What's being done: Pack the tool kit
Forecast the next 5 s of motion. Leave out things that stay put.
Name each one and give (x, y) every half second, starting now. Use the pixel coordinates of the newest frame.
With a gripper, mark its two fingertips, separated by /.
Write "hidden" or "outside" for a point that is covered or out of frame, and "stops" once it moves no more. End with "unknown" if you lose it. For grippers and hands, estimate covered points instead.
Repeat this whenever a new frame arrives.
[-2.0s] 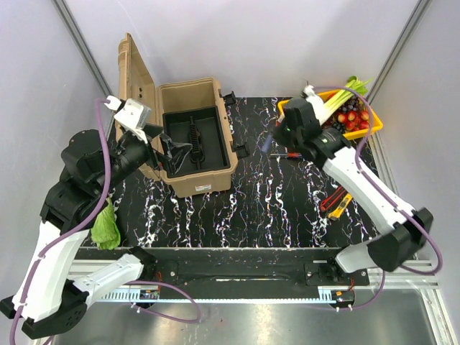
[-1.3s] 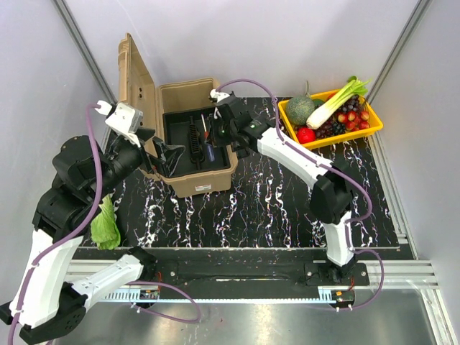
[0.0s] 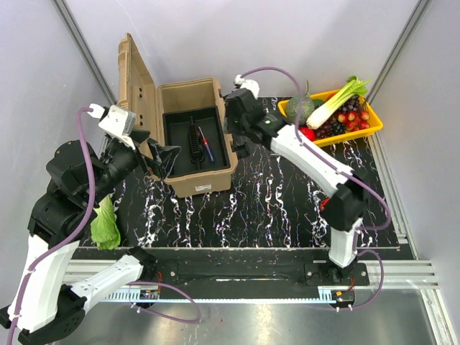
large blue and red screwdriver: (291, 155) (291, 155) (291, 155) (291, 155) (293, 157) (299, 162) (305, 142) (253, 109) (211, 122) (206, 131) (209, 136)
left gripper: (180, 148)/(165, 178) (181, 148)/(165, 178) (178, 145)/(163, 176) (172, 142)/(159, 174) (166, 140)/(156, 173) (162, 141)/(153, 174) (161, 142)/(152, 174) stops
right gripper: (224, 127)/(232, 132) (257, 136)/(267, 142) (284, 155)/(293, 156) (284, 158)/(292, 153) (288, 159)/(293, 154) (294, 164)/(298, 159) (298, 142)/(303, 147) (249, 118)/(254, 124) (211, 130)/(216, 133) (206, 134)/(211, 138) (206, 134)/(213, 141)

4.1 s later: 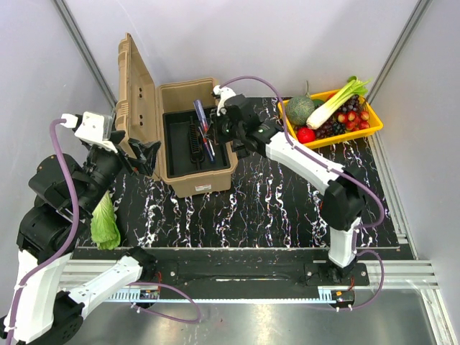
large blue and red screwdriver: (204, 127) (207, 132) (210, 137) stops
red utility knife: hidden hidden hidden hidden (333, 198) (333, 198) (333, 198) (333, 198) (327, 196) (309, 190) (304, 189)
yellow utility knife: hidden hidden hidden (341, 206) (341, 206) (341, 206) (341, 206) (340, 206) (334, 203) (315, 197) (312, 198)
right gripper: (205, 134)/(210, 137) (206, 134)/(212, 139) (206, 134)/(213, 141) (228, 126)/(236, 134) (283, 130)/(295, 140) (321, 170)/(338, 182) (327, 191)/(344, 203) (328, 193)/(342, 206) (322, 191)/(335, 204) (302, 186)/(317, 200) (296, 183)/(313, 198)

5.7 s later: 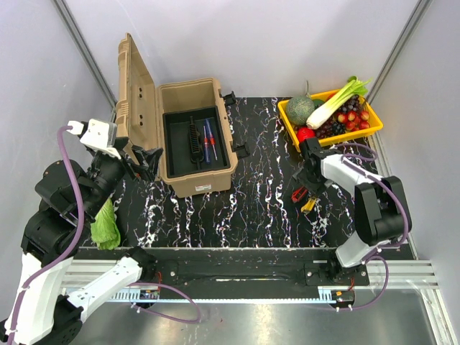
red utility knife: (305, 188) (295, 172) (285, 155) (269, 136) (214, 139) (175, 145) (176, 153) stops
right gripper: (298, 183)/(311, 193) (289, 167)/(301, 176) (280, 152)/(290, 159) (266, 134)/(275, 140) (210, 140)/(219, 143) (171, 147)/(181, 148) (172, 154)/(181, 154) (171, 154)/(183, 154) (171, 153)/(185, 154) (214, 148)/(226, 152) (261, 143)/(272, 153)

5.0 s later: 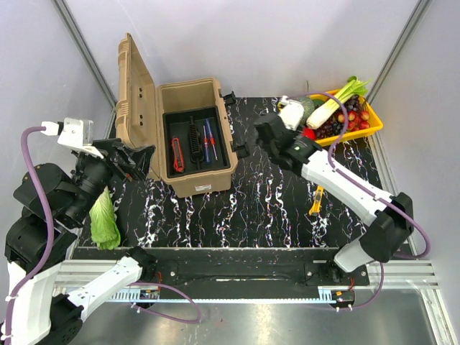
yellow utility knife: (316, 199) (316, 199) (315, 199) (312, 198) (313, 197) (312, 197) (311, 196) (313, 197) (318, 174) (283, 163) (238, 157)
right gripper: (257, 142)/(268, 151) (289, 168)/(303, 176) (308, 189)/(323, 194) (303, 191)/(317, 202) (293, 190)/(308, 205) (299, 190)/(310, 206) (306, 191)/(311, 203) (309, 193)/(313, 203) (314, 170)/(318, 179) (279, 161)/(284, 168) (234, 158)/(241, 162)

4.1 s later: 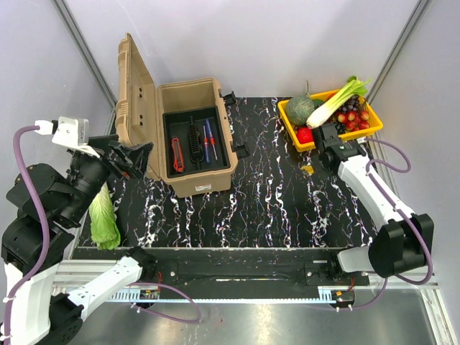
yellow utility knife: (319, 168) (274, 162) (229, 155) (184, 149) stops
left gripper: (153, 143)/(142, 178) (153, 143)/(142, 178) (153, 143)/(142, 178) (152, 142)/(142, 178) (151, 139)/(141, 175) (149, 136)/(139, 172) (149, 121)/(143, 154) (140, 81)/(142, 106) (127, 65)/(123, 83) (132, 63)/(123, 76) (153, 70)/(142, 83)
right gripper: (316, 164)/(319, 173) (270, 161)/(276, 167) (225, 157)/(232, 160) (180, 154)/(189, 154) (180, 150)/(191, 152) (181, 147)/(194, 149) (200, 135)/(210, 142) (252, 114)/(247, 137) (259, 109)/(254, 129) (258, 106)/(253, 125) (245, 102)/(239, 116)

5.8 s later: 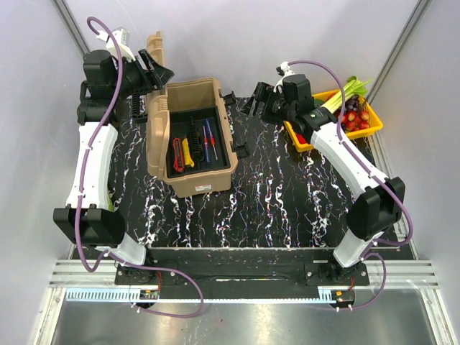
tan toolbox with hinged lid: (190, 126) (192, 128) (196, 134) stops
left gripper: (174, 73)/(161, 88) (188, 78)/(178, 93) (200, 92)/(190, 105) (198, 118)/(189, 131) (214, 136)/(205, 149) (222, 145)/(213, 159) (216, 146)/(209, 160) (216, 146)/(211, 159) (217, 145)/(213, 157) stops
right gripper: (249, 100)/(242, 113) (256, 106)/(250, 118) (263, 111)/(257, 125) (246, 131)/(239, 144) (239, 141)/(232, 151) (247, 146)/(246, 154) (258, 151)/(266, 162) (253, 154)/(260, 169) (240, 150)/(247, 164) (232, 146)/(238, 159) (233, 146)/(236, 159)

